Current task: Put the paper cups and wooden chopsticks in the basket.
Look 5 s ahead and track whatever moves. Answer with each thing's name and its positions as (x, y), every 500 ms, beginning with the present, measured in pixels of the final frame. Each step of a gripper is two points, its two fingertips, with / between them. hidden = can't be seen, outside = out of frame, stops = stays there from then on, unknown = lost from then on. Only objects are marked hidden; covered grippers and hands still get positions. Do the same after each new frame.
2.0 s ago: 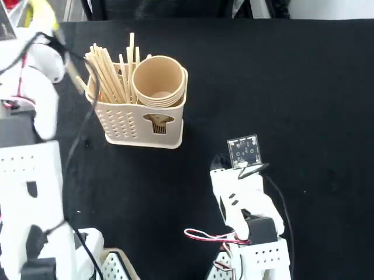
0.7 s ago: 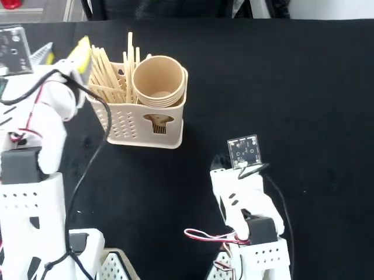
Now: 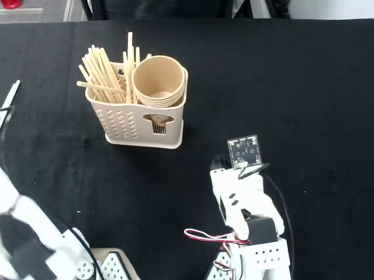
pair of wooden chopsticks: (2, 118) (2, 118) (2, 118) (5, 123) (9, 130) (11, 144) hidden (7, 82) (49, 38) (75, 29) (98, 65)
left gripper: outside outside (8, 124)/(0, 116) (9, 128)/(2, 122) (10, 135)/(4, 131) (11, 146)/(6, 143) outside (9, 75)/(2, 80) (64, 44)/(56, 50) (91, 38)/(82, 44) (104, 42)/(87, 49)

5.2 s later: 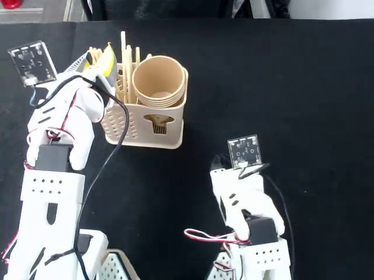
left gripper: (109, 43)/(89, 51) (92, 93)/(78, 98) (76, 142)/(66, 145) (66, 174)/(60, 174) (67, 178)/(61, 179) (71, 178)/(64, 179) stops
right gripper: (218, 157)/(224, 156) (220, 162)/(226, 161) (222, 167)/(228, 166) (227, 173)/(234, 172) (238, 181)/(244, 180) stops

